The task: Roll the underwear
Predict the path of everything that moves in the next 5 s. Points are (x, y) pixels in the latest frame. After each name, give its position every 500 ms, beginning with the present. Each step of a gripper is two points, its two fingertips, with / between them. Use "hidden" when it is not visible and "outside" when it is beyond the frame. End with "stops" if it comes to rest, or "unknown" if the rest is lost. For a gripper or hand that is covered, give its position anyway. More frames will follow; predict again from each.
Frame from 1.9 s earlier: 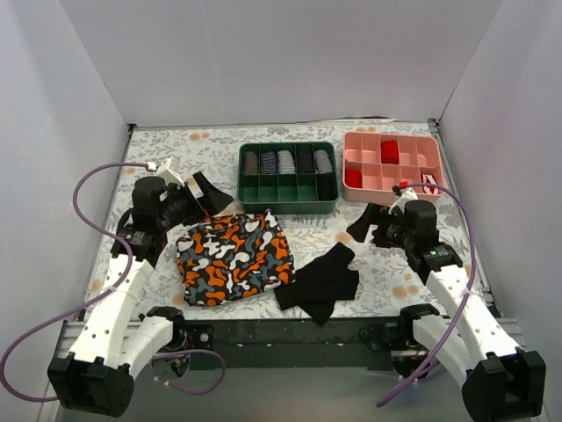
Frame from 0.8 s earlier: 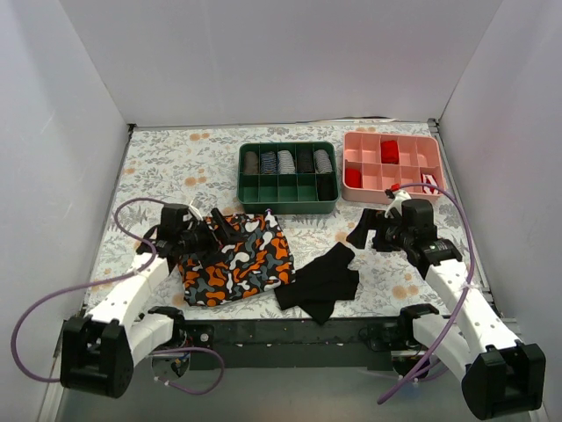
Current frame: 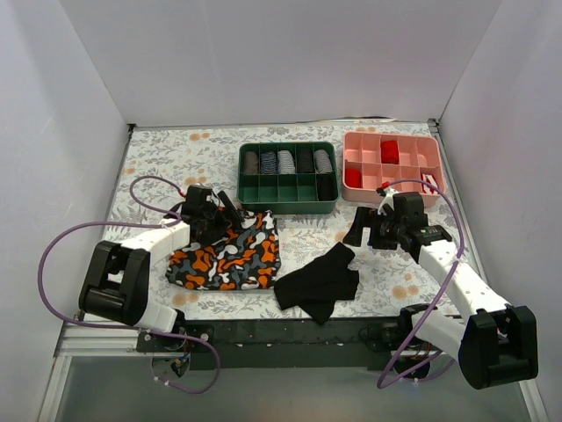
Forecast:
orange camouflage underwear: (226, 251) (192, 244) (163, 222) (157, 216) stops
black underwear: (320, 283) (320, 283) (320, 283) (320, 283) (320, 283) (320, 283) (320, 283) (316, 283) (302, 285) (291, 287) (291, 287)
robot's left gripper: (219, 237)/(242, 220) (185, 230)/(206, 209) (160, 213)/(180, 193) (155, 205)/(177, 186) (157, 172)/(180, 152) (219, 231)/(243, 217) (220, 235)/(245, 222) (220, 237)/(245, 224) (221, 245)/(245, 231) (221, 231)/(245, 217) (220, 232)/(245, 218)
robot's right gripper: (344, 239)/(368, 242) (345, 241)/(369, 242) (345, 241)/(368, 242) (344, 239)/(367, 240) (345, 247)/(369, 249) (306, 293)/(321, 288) (284, 295)/(298, 290) (282, 301)/(291, 296) (280, 287)/(280, 287) (277, 244)/(277, 244) (271, 284)/(285, 273)

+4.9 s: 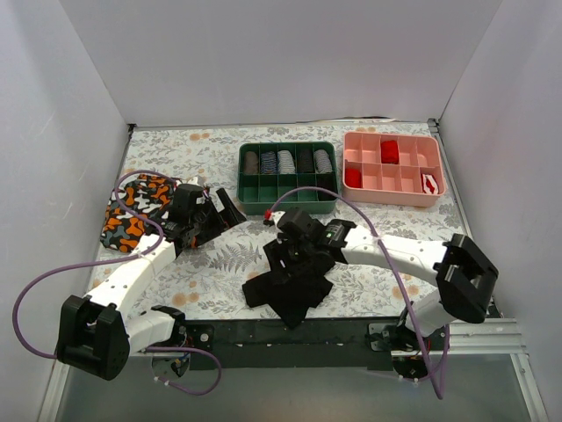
black underwear: (291, 288) (292, 285) (293, 272) (307, 245) (348, 233) (323, 260) (298, 273) (263, 271) (276, 276) (292, 281) (297, 282)
robot's left gripper: (220, 232)/(245, 218) (219, 233)/(244, 219) (218, 234)/(243, 220) (219, 232)/(244, 218) (221, 231)/(246, 217) (214, 230)/(240, 215) (206, 232)/(232, 215) (201, 230)/(227, 212) (201, 224)/(228, 207) (227, 226)/(253, 216) (239, 243)/(262, 237)
robot's right gripper: (272, 282)/(286, 272) (269, 293)/(275, 288) (279, 249)/(279, 249) (314, 225)/(314, 225) (329, 211)/(329, 211) (280, 263)/(280, 263) (255, 259)/(255, 259) (229, 246)/(229, 246) (319, 246)/(319, 246) (336, 273)/(336, 273) (340, 254)/(350, 255)

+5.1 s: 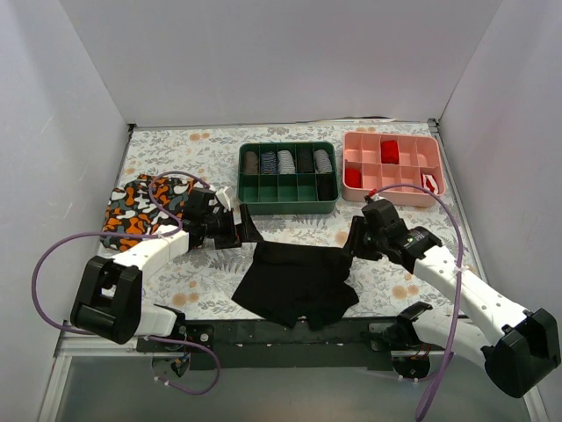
black underwear: (297, 282) (297, 282) (297, 282) (297, 281) (296, 280) (296, 279) (295, 268) (297, 218) (302, 246) (307, 273) (310, 280)
robot's left gripper: (242, 245)/(263, 239) (251, 252)/(269, 247) (256, 252)/(266, 249) (259, 249)/(266, 247) (259, 249)/(264, 248) (259, 247)/(264, 246) (259, 241)/(262, 241) (245, 215)/(249, 214) (242, 236)/(249, 233) (247, 238)/(264, 231) (254, 257)/(263, 253)
robot's right gripper: (343, 250)/(353, 252) (345, 249)/(355, 253) (347, 258)/(356, 263) (345, 254)/(353, 259) (352, 249)/(360, 255) (348, 256)/(355, 262) (352, 244)/(352, 244) (354, 209)/(354, 209) (351, 226)/(351, 226) (348, 236)/(348, 236) (353, 235)/(353, 235)

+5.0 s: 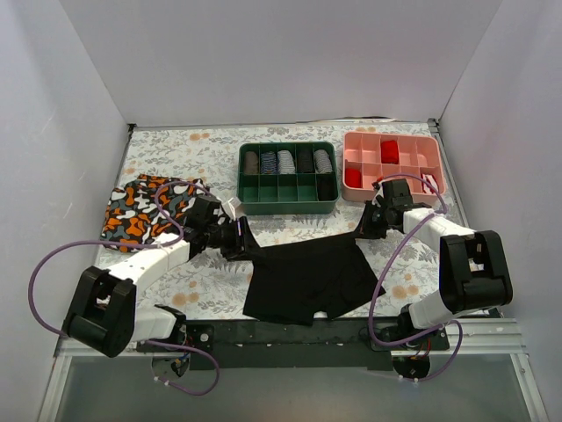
black underwear: (310, 280) (310, 280) (308, 278) (308, 278) (308, 278) (306, 279) (305, 280) (305, 280) (304, 278) (301, 274) (289, 266)
robot's left gripper: (256, 257)/(264, 254) (261, 257)/(267, 253) (260, 247)/(268, 244) (261, 245)/(268, 242) (262, 246)/(268, 244) (264, 241)/(270, 240) (257, 226)/(272, 223) (255, 254)/(264, 251) (254, 260)/(261, 257) (247, 255)/(254, 252) (234, 244)/(246, 238)
robot's right gripper: (353, 235)/(353, 235) (353, 232)/(356, 233) (315, 263)/(322, 261) (278, 292)/(281, 290) (274, 303)/(276, 302) (275, 315)/(276, 314) (267, 273)/(275, 270) (332, 261)/(335, 261) (334, 258)/(337, 258) (327, 248)/(330, 249) (317, 238)/(321, 238)

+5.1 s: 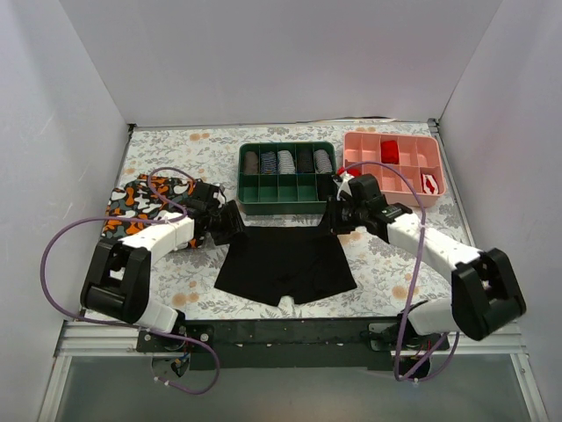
green divided organizer tray: (287, 178) (287, 178) (287, 178) (287, 178) (287, 178) (287, 178) (287, 178) (286, 172) (285, 165) stops
robot's left gripper: (237, 240)/(249, 234) (251, 235)/(260, 230) (250, 240)/(259, 236) (252, 240)/(264, 234) (250, 245)/(261, 240) (245, 263)/(252, 259) (243, 255)/(256, 248) (245, 242)/(266, 231) (245, 233)/(267, 220) (287, 220)/(312, 212) (320, 234)/(348, 231)
robot's right gripper: (316, 230)/(320, 230) (327, 281)/(329, 281) (345, 281)/(346, 281) (335, 266)/(339, 266) (324, 247)/(327, 247) (326, 240)/(328, 240) (316, 231)/(323, 231) (300, 202)/(309, 202) (299, 198)/(308, 197) (341, 233)/(352, 235) (351, 269)/(360, 272)

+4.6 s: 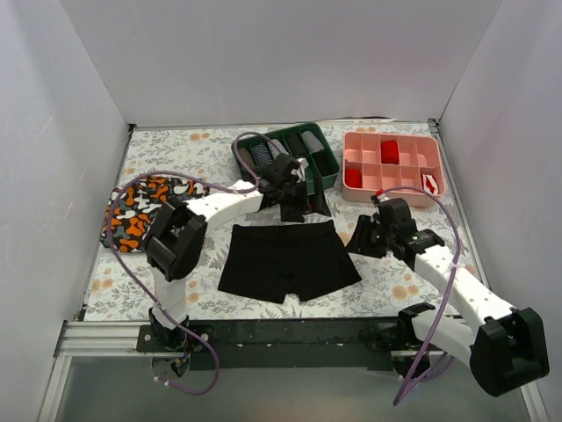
robot's left gripper: (304, 221)/(330, 215) (321, 231)/(348, 228) (326, 229)/(349, 226) (326, 228)/(344, 225) (329, 229)/(337, 228) (332, 229)/(334, 229) (330, 227)/(344, 225) (338, 218)/(353, 215) (334, 228)/(349, 225) (340, 229)/(343, 228) (345, 227)/(346, 227)
robot's right gripper: (345, 248)/(355, 250) (352, 271)/(361, 274) (355, 271)/(364, 274) (354, 274)/(363, 278) (355, 276)/(355, 276) (353, 278)/(353, 278) (355, 269)/(355, 269) (355, 274)/(355, 274) (355, 274)/(355, 274) (352, 275)/(352, 275) (357, 273)/(357, 273)

